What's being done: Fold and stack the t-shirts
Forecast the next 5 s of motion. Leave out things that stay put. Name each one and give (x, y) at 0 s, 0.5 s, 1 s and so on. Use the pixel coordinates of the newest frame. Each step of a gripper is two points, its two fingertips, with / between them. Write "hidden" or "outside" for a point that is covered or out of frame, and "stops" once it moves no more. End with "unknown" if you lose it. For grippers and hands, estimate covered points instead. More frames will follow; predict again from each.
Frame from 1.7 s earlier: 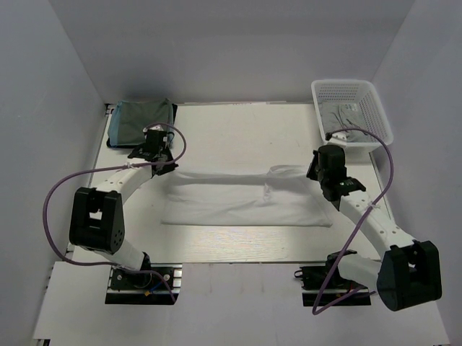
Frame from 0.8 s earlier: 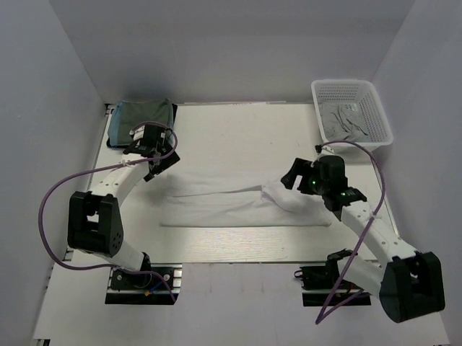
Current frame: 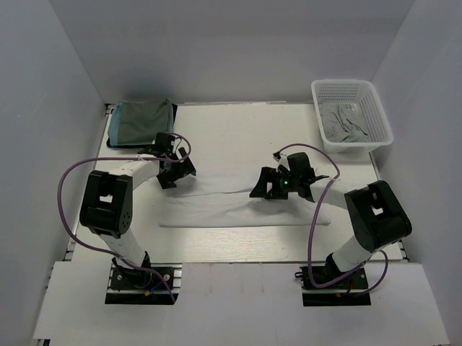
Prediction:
white t-shirt: (244, 200) (242, 198) (239, 197) (231, 193) (235, 192) (237, 192) (237, 191) (240, 179) (242, 174) stops
robot's left gripper: (175, 185)/(194, 175) (171, 187)/(191, 176) (184, 194)/(204, 186) (208, 228)/(228, 221) (224, 244)/(246, 241) (221, 225)/(244, 225) (183, 208)/(207, 200) (183, 210)/(207, 203) (202, 218)/(226, 217) (205, 239)/(227, 239) (215, 239)/(225, 239)
robot's right gripper: (250, 195)/(264, 197) (261, 189)/(278, 192) (274, 198)/(293, 203) (245, 149)/(261, 150) (237, 146)/(252, 144) (240, 153)/(258, 150) (244, 186)/(264, 183) (240, 165)/(259, 164) (250, 179)/(269, 178) (264, 221)/(281, 222) (264, 226)/(280, 228)

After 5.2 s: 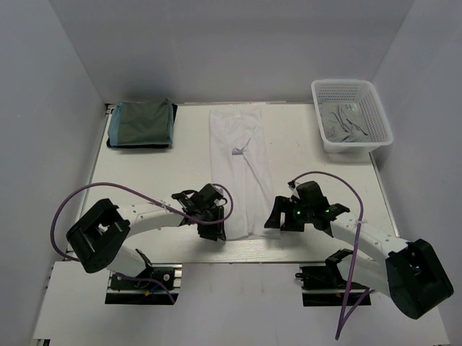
white t-shirt: (242, 174) (242, 174) (241, 169) (240, 161) (240, 154) (240, 150) (240, 148) (240, 148) (240, 148) (240, 148) (239, 157)
robot's left gripper: (218, 239)/(225, 239) (223, 239)/(223, 239) (224, 227)/(224, 227) (229, 183)/(229, 183) (221, 160)/(221, 160) (220, 158)/(220, 158) (202, 141)/(222, 136) (201, 175)/(221, 171) (202, 188)/(221, 184) (213, 185)/(219, 184) (219, 191)/(219, 191)
robot's right gripper: (265, 226)/(280, 228) (275, 234)/(275, 234) (269, 219)/(269, 219) (263, 185)/(263, 185) (262, 154)/(262, 154) (259, 150)/(259, 150) (251, 131)/(266, 135) (261, 164)/(277, 169) (262, 175)/(276, 182) (269, 179)/(269, 179) (270, 183)/(270, 183)

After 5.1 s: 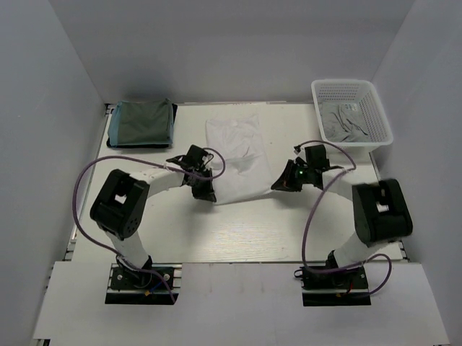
white t-shirt: (238, 160) (243, 182) (243, 189) (242, 187) (242, 182) (241, 174) (241, 170) (241, 169) (243, 168) stops
robot's left gripper: (216, 200)/(216, 200) (215, 211)/(215, 211) (214, 200)/(214, 200) (214, 177)/(214, 177) (208, 162)/(208, 162) (208, 154)/(208, 154) (201, 140)/(219, 132) (215, 145)/(233, 140) (211, 153)/(229, 147) (213, 146)/(231, 141) (225, 170)/(243, 165)
robot's right gripper: (272, 187)/(272, 187) (280, 207)/(280, 207) (280, 198)/(280, 198) (274, 176)/(274, 176) (269, 159)/(269, 159) (265, 148)/(265, 148) (261, 127)/(271, 136) (248, 139)/(259, 144) (251, 139)/(260, 148) (253, 136)/(263, 142) (252, 156)/(262, 161)

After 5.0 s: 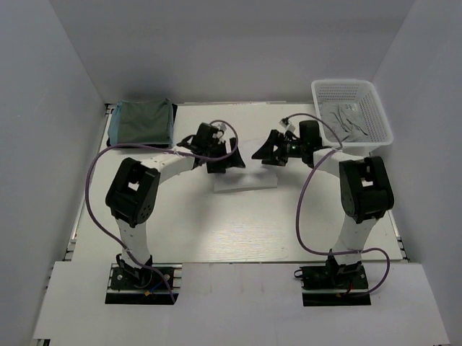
white t-shirt: (244, 167) (244, 167) (241, 168) (240, 168) (240, 168) (231, 167) (206, 154) (184, 136) (160, 120) (151, 113) (147, 116)
robot's left gripper: (225, 170)/(243, 166) (225, 181)/(243, 176) (209, 168)/(230, 165) (204, 172)/(225, 169) (211, 167)/(223, 165) (211, 163)/(211, 163) (189, 132)/(189, 132) (170, 109)/(170, 109) (153, 92)/(153, 92) (137, 85)/(137, 85) (129, 96)/(129, 96)
robot's right gripper: (252, 156)/(262, 161) (257, 171)/(264, 178) (263, 162)/(273, 163) (266, 168)/(276, 168) (267, 171)/(278, 171) (269, 170)/(281, 171) (270, 170)/(283, 170) (270, 170)/(283, 171) (268, 173)/(281, 175) (267, 167)/(280, 169) (267, 161)/(280, 163)

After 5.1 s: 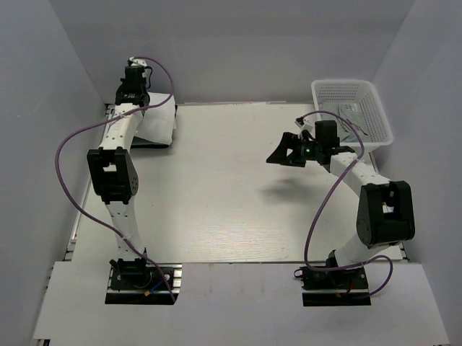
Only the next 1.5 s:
robot's left gripper: (126, 100)/(126, 100) (103, 104)/(124, 103) (134, 125)/(157, 119) (176, 174)/(199, 171)
robot's right gripper: (267, 160)/(280, 162) (266, 156)/(279, 160) (272, 173)/(286, 176) (281, 188)/(296, 189)

